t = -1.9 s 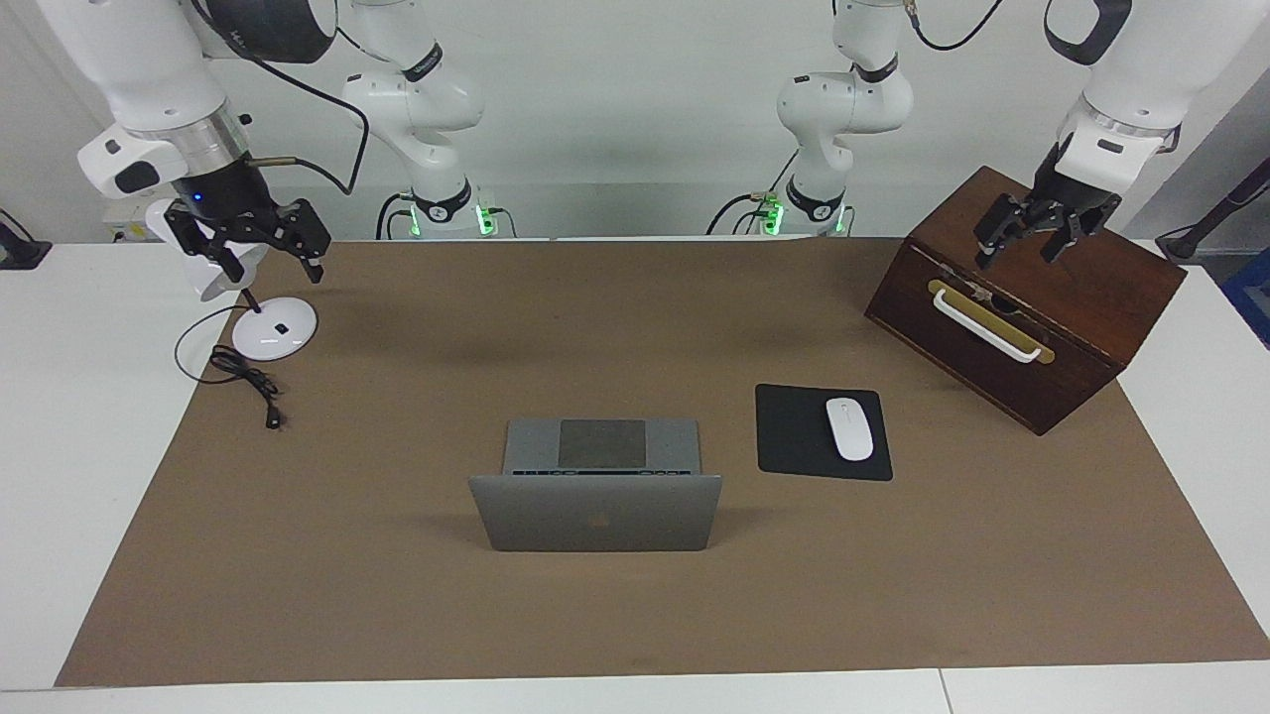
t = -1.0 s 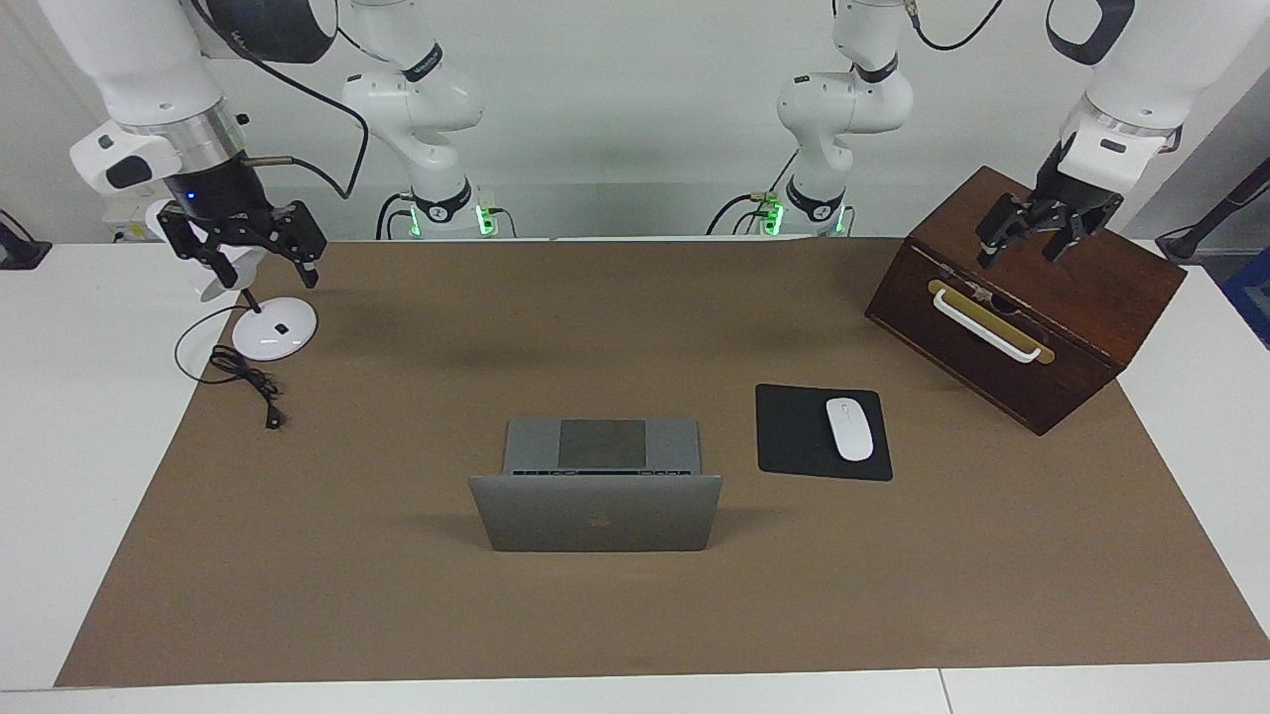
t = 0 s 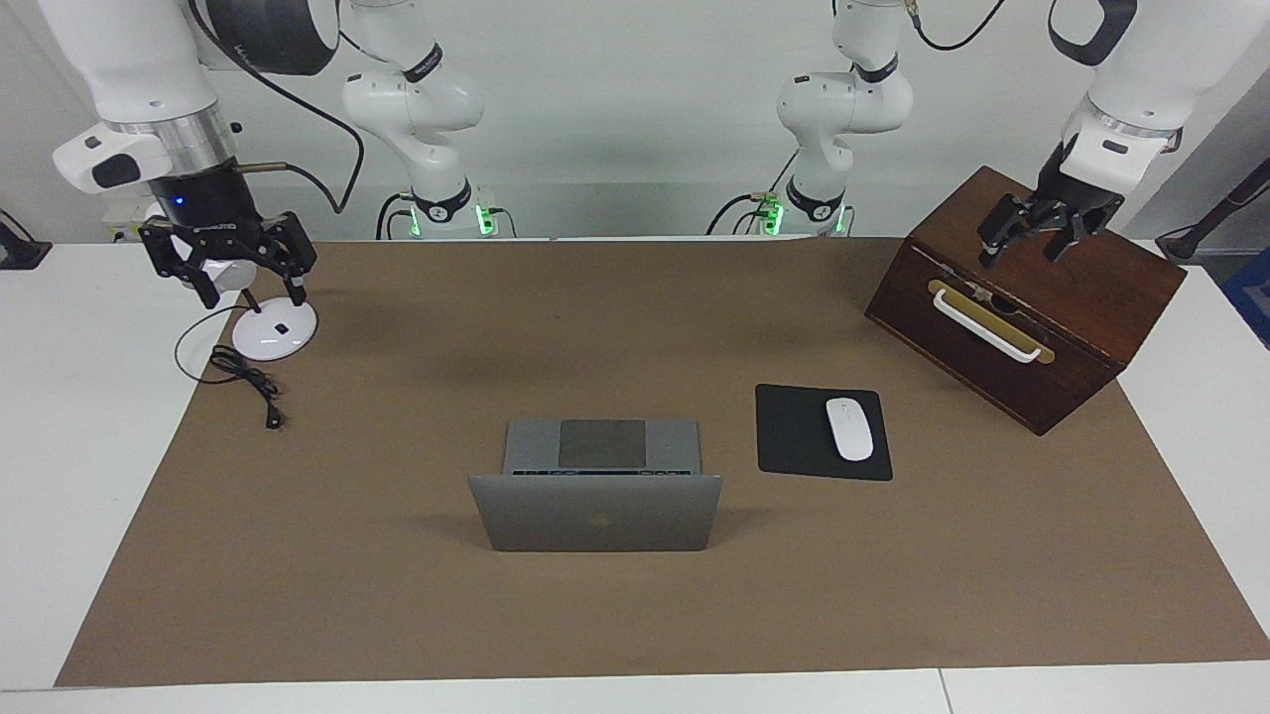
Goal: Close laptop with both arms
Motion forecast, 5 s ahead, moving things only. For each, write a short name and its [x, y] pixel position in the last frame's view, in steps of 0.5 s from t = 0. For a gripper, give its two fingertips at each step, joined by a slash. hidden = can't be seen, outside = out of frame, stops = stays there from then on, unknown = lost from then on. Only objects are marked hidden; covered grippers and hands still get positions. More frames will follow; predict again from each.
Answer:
robot's left gripper: [989, 262]/[1049, 255] [1002, 268]/[1030, 265] [1026, 282]/[1026, 282] [1010, 300]/[1011, 300] [902, 346]/[902, 346] [779, 365]/[779, 365] [733, 392]/[734, 393] [708, 420]/[708, 420] [690, 439]/[691, 439] stops
robot's right gripper: [214, 307]/[295, 305] [214, 337]/[271, 334] [248, 400]/[248, 400] [345, 456]/[346, 456] [427, 521]/[428, 521] [521, 522]/[522, 522] [608, 487]/[609, 487] [607, 498]/[608, 497] [598, 503]/[599, 503] [584, 516]/[585, 516] [597, 524]/[597, 524]

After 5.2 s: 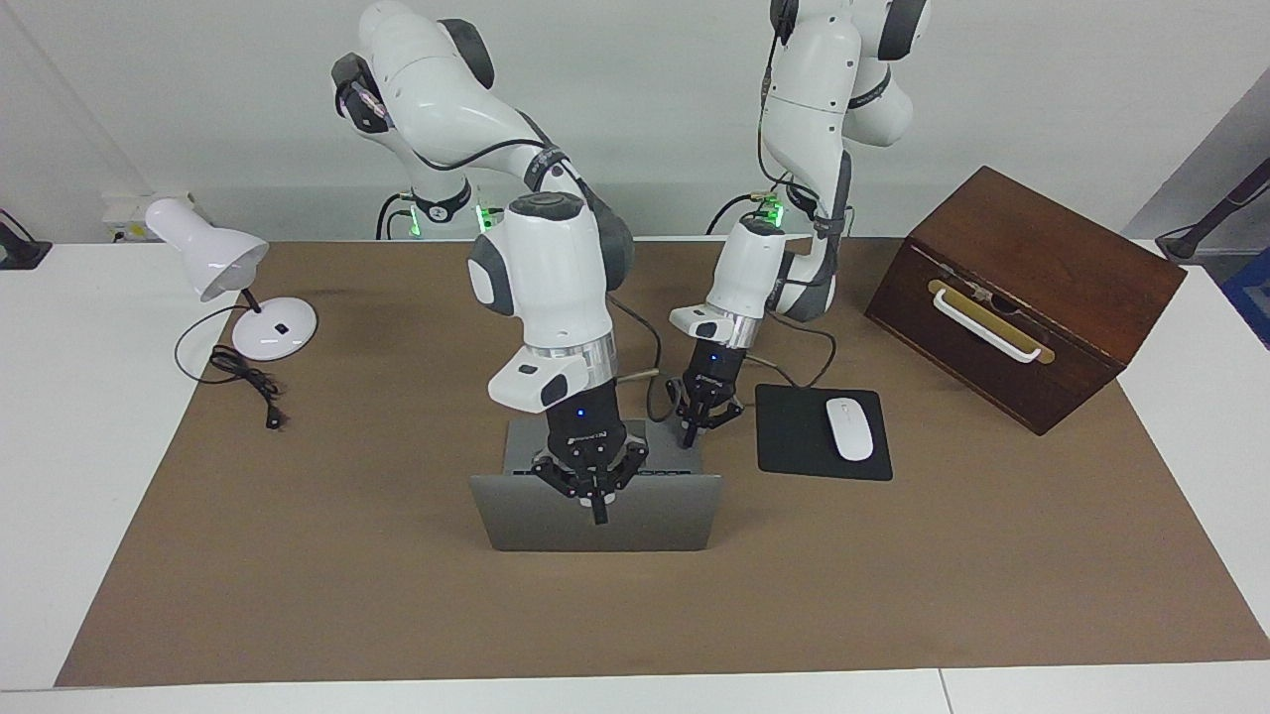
robot's right gripper: [599, 521]/[600, 521] [607, 505]/[607, 505] [614, 482]/[614, 482] [612, 465]/[613, 465] [614, 450]/[615, 450] [611, 444]/[611, 444] [608, 448]/[609, 448] [608, 447]/[608, 447] [608, 447]/[608, 447] [567, 427]/[567, 427] [461, 406]/[494, 401]

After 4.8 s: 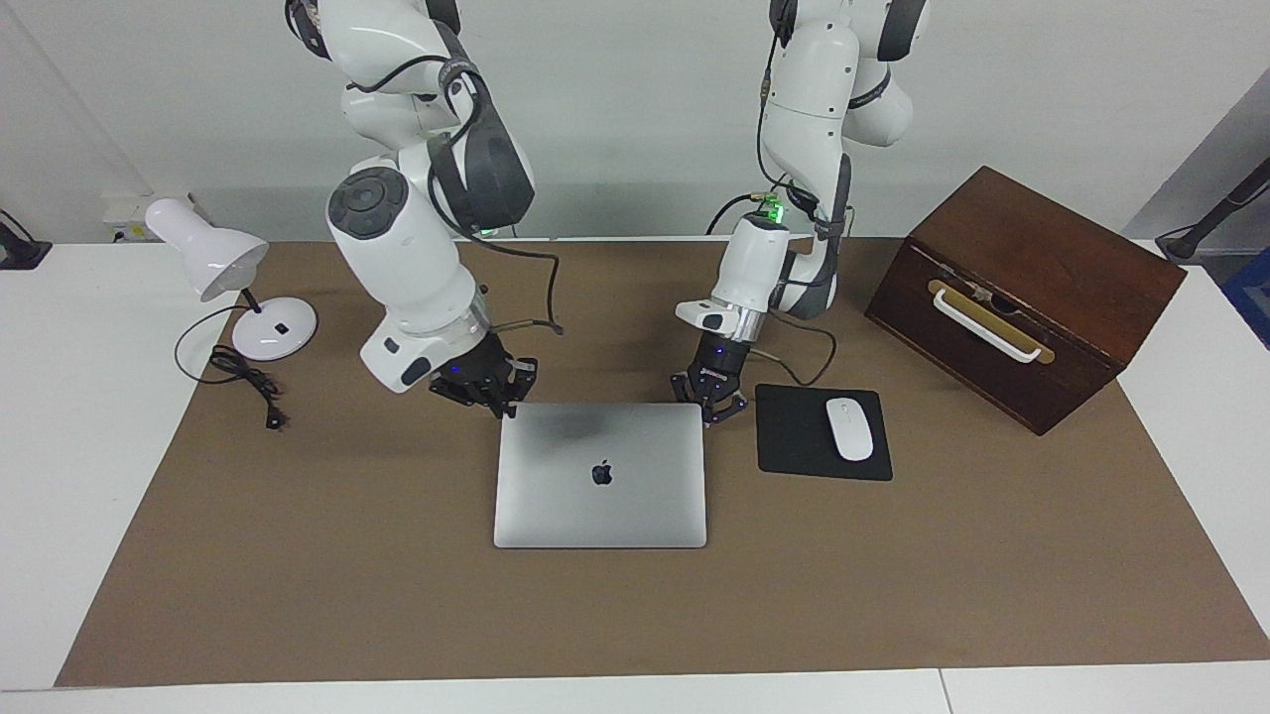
robot's left gripper: [694, 442]/[694, 442] [710, 429]/[711, 429] [737, 396]/[737, 396] [790, 365]/[791, 365] [848, 331]/[894, 336] [938, 304]/[997, 303] [975, 270]/[1035, 264] [973, 243]/[1034, 238] [974, 250]/[1037, 244] stops
robot's right gripper: [501, 414]/[509, 413] [406, 390]/[471, 379] [258, 330]/[345, 317] [147, 276]/[244, 264] [202, 270]/[284, 266] [207, 268]/[288, 265] [210, 267]/[290, 265] [216, 267]/[295, 265] [223, 268]/[302, 265] [233, 269]/[309, 266] [239, 272]/[314, 269]

